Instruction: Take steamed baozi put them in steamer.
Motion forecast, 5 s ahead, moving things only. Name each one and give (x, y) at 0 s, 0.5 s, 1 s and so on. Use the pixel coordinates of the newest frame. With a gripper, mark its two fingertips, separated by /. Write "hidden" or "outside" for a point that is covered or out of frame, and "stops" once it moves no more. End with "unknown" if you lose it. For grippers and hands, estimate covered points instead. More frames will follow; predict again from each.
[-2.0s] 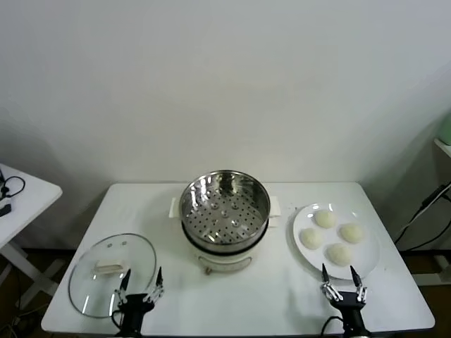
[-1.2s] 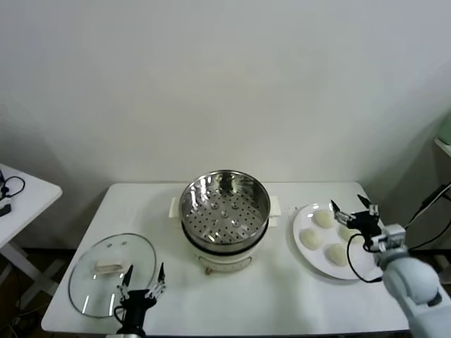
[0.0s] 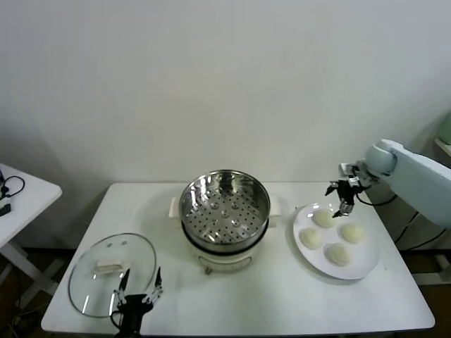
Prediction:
white baozi: (324, 218) (324, 218) (323, 217) (322, 215) (317, 208) (287, 172) (246, 177) (229, 192) (225, 197) stops
robot's left gripper: (130, 269)/(160, 267) (125, 273)/(155, 270) (124, 275)/(154, 271) (123, 275)/(153, 272) (122, 276)/(152, 272) stops
robot's right gripper: (328, 197)/(335, 219) (326, 205)/(335, 226) (327, 209)/(335, 230) (323, 209)/(330, 228) (322, 203)/(327, 217) (286, 159)/(296, 173) (234, 172)/(251, 182) (221, 190)/(240, 195) (217, 193)/(235, 196) (214, 191)/(237, 196) (242, 166)/(264, 180)

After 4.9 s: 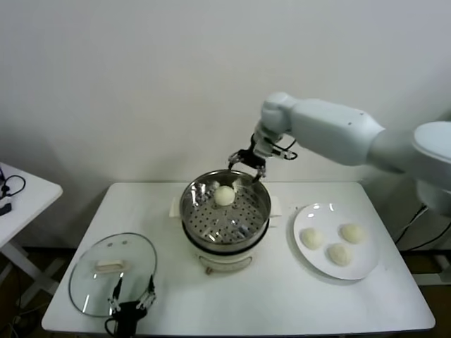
white baozi: (311, 238) (311, 238) (311, 238) (311, 238) (305, 224) (281, 188) (240, 179) (214, 198) (207, 208) (206, 211) (205, 213)
robot's right gripper: (233, 170)/(256, 183) (305, 182)/(320, 204) (316, 218)/(323, 242) (310, 229)/(314, 252) (305, 225)/(308, 243) (287, 175)/(291, 193) (231, 167)/(235, 187) (210, 194)/(215, 213) (202, 203)/(207, 221) (201, 197)/(208, 221) (248, 179)/(258, 203)

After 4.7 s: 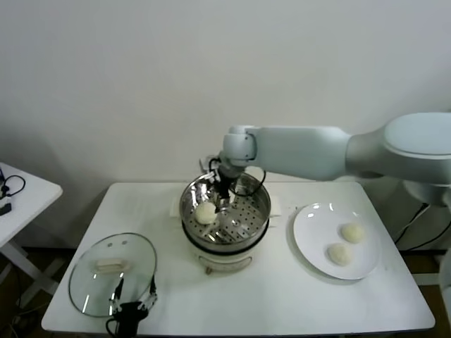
white baozi: (340, 254) (340, 254) (340, 254) (340, 254) (338, 252) (329, 222) (290, 187) (253, 198) (236, 223) (231, 227) (226, 231)
robot's right gripper: (210, 189)/(217, 214) (283, 186)/(294, 210) (334, 225)/(344, 250) (339, 239)/(347, 265) (339, 245)/(345, 263) (333, 220)/(341, 237) (289, 168)/(305, 183) (240, 192)/(258, 199) (227, 225)/(245, 229) (217, 231)/(236, 235) (231, 204)/(259, 213)

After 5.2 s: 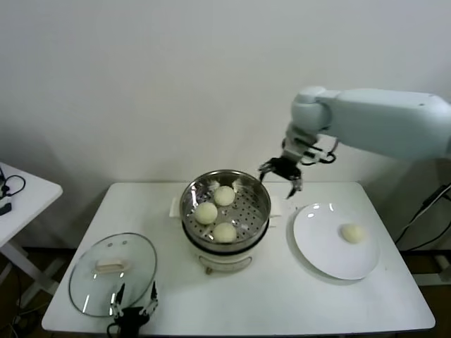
white baozi: (352, 232) (352, 232) (352, 232) (352, 232) (350, 232) (339, 216) (321, 189) (294, 167) (256, 184) (249, 204) (248, 209)
robot's right gripper: (260, 187)/(287, 201) (333, 193)/(351, 216) (356, 213)/(370, 236) (352, 219)/(362, 242) (350, 222)/(359, 243) (350, 224)/(357, 239) (338, 199)/(346, 214) (295, 158)/(302, 174) (251, 174)/(258, 191) (250, 195)/(255, 211) (246, 202)/(252, 220)

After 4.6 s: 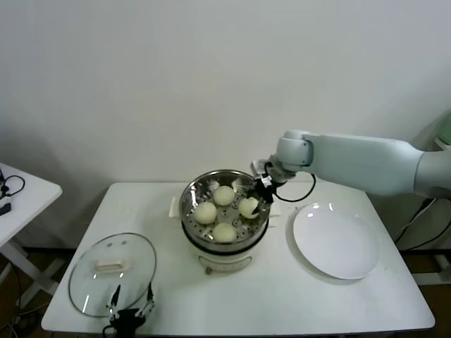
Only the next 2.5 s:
robot's left gripper: (120, 285)/(150, 282) (121, 285)/(151, 282) (122, 284)/(152, 281) (124, 282)/(154, 280) (128, 278)/(157, 276) (127, 274)/(156, 272)
robot's right gripper: (248, 199)/(254, 215) (246, 198)/(253, 220) (260, 166)/(265, 192) (275, 148)/(265, 172) (311, 153)/(289, 170) (363, 198)/(337, 204)

